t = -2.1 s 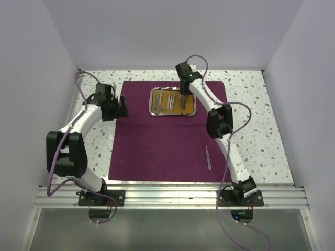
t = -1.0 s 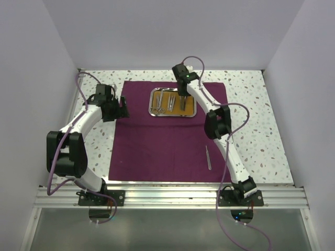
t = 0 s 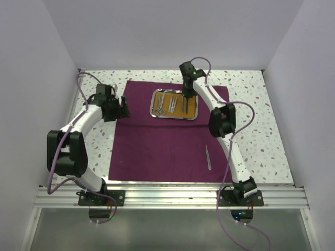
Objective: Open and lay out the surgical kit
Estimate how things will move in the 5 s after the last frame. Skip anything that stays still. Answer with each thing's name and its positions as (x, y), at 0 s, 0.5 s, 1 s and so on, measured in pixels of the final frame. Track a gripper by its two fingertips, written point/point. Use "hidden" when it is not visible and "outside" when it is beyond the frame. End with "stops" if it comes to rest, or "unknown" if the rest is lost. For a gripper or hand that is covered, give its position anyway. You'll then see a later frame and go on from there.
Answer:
steel scalpel handle: (187, 106) (193, 106) (194, 106) (194, 106) (193, 106) (191, 106) (191, 106) (190, 106) (190, 105) (190, 104) (192, 107)
robot's right gripper: (188, 98)/(188, 98) (196, 92)/(196, 92) (195, 95)/(199, 95) (191, 104)/(195, 105) (191, 107)/(195, 107) (192, 107)/(192, 107) (192, 106)/(192, 106) (192, 98)/(194, 98) (188, 100)/(191, 100) (191, 95)/(194, 95) (191, 97)/(191, 97)

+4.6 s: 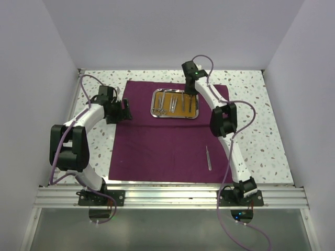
steel scalpel handle: (191, 104) (192, 108) (194, 112) (195, 114) (195, 114) (195, 114) (195, 114) (195, 113) hidden hidden hidden
robot's left gripper: (119, 122)/(131, 119) (119, 122)/(131, 119) (119, 122)/(131, 119) (119, 122)/(132, 118) (118, 119)/(131, 116) (117, 119)/(130, 115) (117, 119)/(130, 116) (117, 119)/(130, 116) (117, 116)/(130, 113) (119, 111)/(131, 108) (123, 106)/(135, 102)
robot's right gripper: (190, 95)/(192, 95) (191, 97)/(191, 97) (194, 101)/(194, 101) (199, 100)/(199, 100) (193, 122)/(201, 122) (191, 119)/(198, 119) (194, 122)/(197, 122) (194, 119)/(195, 119) (196, 109)/(197, 109) (205, 151)/(206, 151) (199, 166)/(214, 168)

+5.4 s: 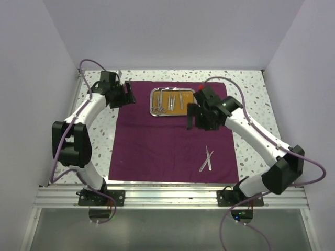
robot's left gripper: (122, 105)/(135, 102) (119, 110)/(132, 107) (120, 116)/(133, 113) (120, 118)/(133, 115) (120, 120)/(133, 116) (120, 121)/(133, 118) (120, 121)/(133, 118) (119, 120)/(132, 117) (118, 112)/(131, 109) (119, 117)/(133, 114) (118, 122)/(131, 119)
robot's right gripper: (188, 128)/(205, 129) (181, 96)/(192, 97) (181, 96)/(188, 97) (180, 98)/(187, 98) (179, 99)/(185, 99) (177, 100)/(181, 99) (178, 100)/(179, 100) (179, 100)/(179, 100) (193, 88)/(195, 88) (177, 92)/(181, 92) (177, 95)/(180, 95)

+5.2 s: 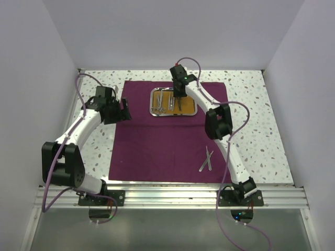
steel scalpel handle: (180, 102) (180, 103) (181, 105) (183, 109) (183, 110) (183, 110) (183, 110) (188, 110) (197, 127) (201, 155) (201, 156)
robot's left gripper: (116, 121)/(130, 119) (116, 123)/(130, 120) (116, 124)/(130, 122) (116, 125)/(130, 123) (118, 122)/(131, 120) (117, 122)/(131, 120) (117, 122)/(131, 120) (117, 122)/(131, 120) (120, 116)/(134, 112) (130, 100)/(142, 97) (137, 93)/(150, 90)
robot's right gripper: (178, 97)/(181, 97) (179, 99)/(179, 99) (180, 99)/(180, 99) (185, 97)/(185, 97) (182, 110)/(190, 110) (177, 108)/(185, 108) (182, 114)/(184, 114) (183, 108)/(183, 108) (200, 129)/(200, 129) (201, 160)/(201, 160) (198, 160)/(215, 161)

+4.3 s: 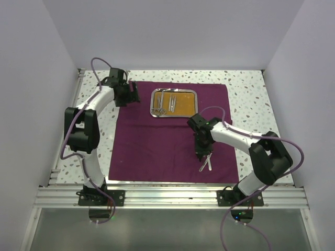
curved steel tweezers: (170, 102) (170, 102) (170, 102) (170, 102) (170, 102) (169, 102) (169, 102) (166, 102) (158, 135) (147, 164) (145, 165)
robot's left gripper: (127, 105)/(140, 102) (135, 98)/(147, 95) (155, 87)/(168, 86) (164, 99)/(174, 99) (168, 99)/(174, 99) (172, 99)/(172, 99) (170, 98)/(170, 98) (168, 85)/(168, 85) (162, 131)/(162, 131) (147, 157)/(147, 157) (142, 148)/(158, 148)
robot's right gripper: (200, 157)/(200, 157) (200, 160)/(207, 161) (196, 141)/(215, 141) (199, 140)/(218, 138) (198, 138)/(217, 135) (199, 138)/(217, 134) (199, 138)/(217, 134) (199, 136)/(217, 132) (201, 137)/(220, 134) (201, 141)/(219, 138) (200, 141)/(218, 138)

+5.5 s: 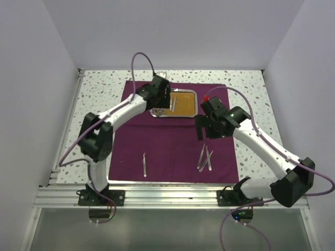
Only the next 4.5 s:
curved steel tweezers: (171, 104) (171, 104) (171, 104) (170, 103) (168, 103) (162, 105) (153, 132) (143, 160) (143, 172) (142, 172)
robot's left gripper: (153, 103)/(165, 105) (163, 93)/(173, 94) (164, 100)/(172, 101) (167, 102)/(171, 103) (170, 102)/(170, 102) (168, 100)/(168, 100) (155, 134)/(155, 134) (144, 160)/(144, 160) (140, 160)/(151, 160) (149, 116)/(164, 118)
robot's right gripper: (200, 138)/(219, 135) (198, 134)/(217, 131) (199, 132)/(216, 129) (199, 132)/(217, 129) (200, 132)/(218, 129) (201, 131)/(218, 128) (197, 132)/(215, 130) (193, 137)/(210, 136) (192, 139)/(209, 137) (196, 135)/(213, 133)

